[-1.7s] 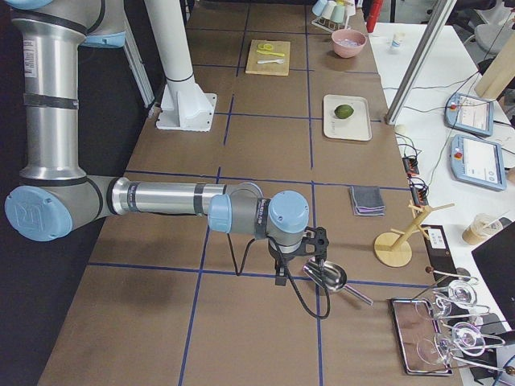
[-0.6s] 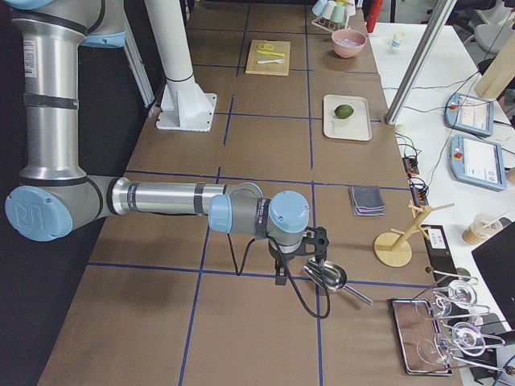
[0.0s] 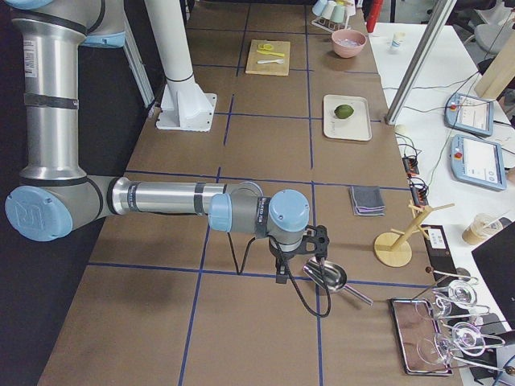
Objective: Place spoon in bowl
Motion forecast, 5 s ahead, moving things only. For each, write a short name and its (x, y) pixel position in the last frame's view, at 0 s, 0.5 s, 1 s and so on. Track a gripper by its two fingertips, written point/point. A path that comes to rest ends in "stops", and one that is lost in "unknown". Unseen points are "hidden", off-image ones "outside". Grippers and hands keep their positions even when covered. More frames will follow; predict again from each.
light green bowl: hidden hidden hidden (269, 220) (269, 220) (269, 220) (269, 220) (273, 204) (281, 176) (289, 148) (285, 131)
robot's right gripper: (282, 246)/(281, 276) (286, 240)/(285, 269) (296, 229)/(297, 258) (292, 220)/(292, 246) (284, 207)/(282, 231) (272, 210)/(270, 233) (266, 219)/(264, 241) (266, 225)/(265, 235) (269, 212)/(269, 214) (287, 158)/(286, 160) (288, 120)/(287, 121)

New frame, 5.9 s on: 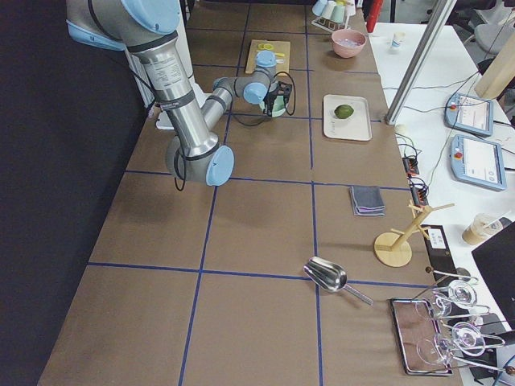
robot's left gripper: outside outside outside outside (290, 4)/(289, 11) (281, 26)/(282, 34) (274, 50)/(275, 58) (273, 56)/(274, 65) stops
robot's right gripper: (270, 115)/(270, 116) (269, 116)/(269, 117) (270, 110)/(268, 117) (278, 100)/(274, 114) (294, 115)/(292, 130) (303, 136)/(307, 152) (306, 162)/(311, 180) (305, 169)/(310, 188) stops

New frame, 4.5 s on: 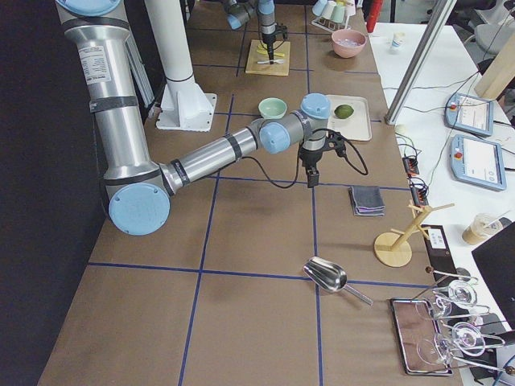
white spoon: (271, 61) (271, 61) (271, 61) (271, 61) (272, 59) (271, 67) (269, 84) (267, 102) (266, 111) stops
robot's left gripper: (272, 56)/(272, 63) (272, 58)/(272, 64) (272, 59)/(272, 63) (270, 59)/(270, 60) (272, 53)/(272, 54) (267, 73)/(267, 74) (265, 94)/(266, 96) (267, 98)/(267, 101) (270, 89)/(272, 98) (284, 57)/(285, 66) (298, 26)/(297, 34)
robot's right gripper: (305, 167)/(310, 186) (305, 167)/(310, 187) (305, 167)/(311, 186) (305, 167)/(310, 186) (302, 173)/(307, 194) (292, 190)/(296, 212) (291, 193)/(294, 215) (291, 193)/(295, 215) (291, 195)/(295, 217) (287, 220)/(291, 246) (287, 234)/(290, 262)

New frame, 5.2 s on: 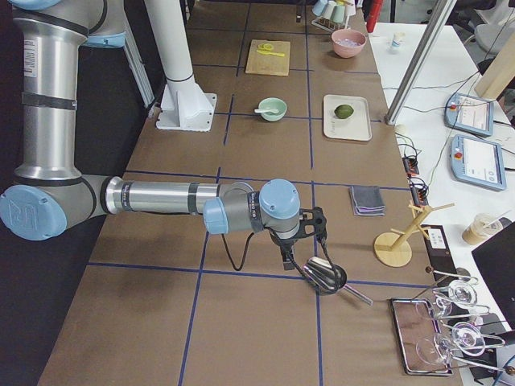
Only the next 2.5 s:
robot's left gripper: (301, 16)/(299, 24) outside/(299, 5) outside outside stops
robot's right gripper: (286, 234)/(289, 263) (284, 237)/(286, 266) (283, 237)/(283, 266) stops

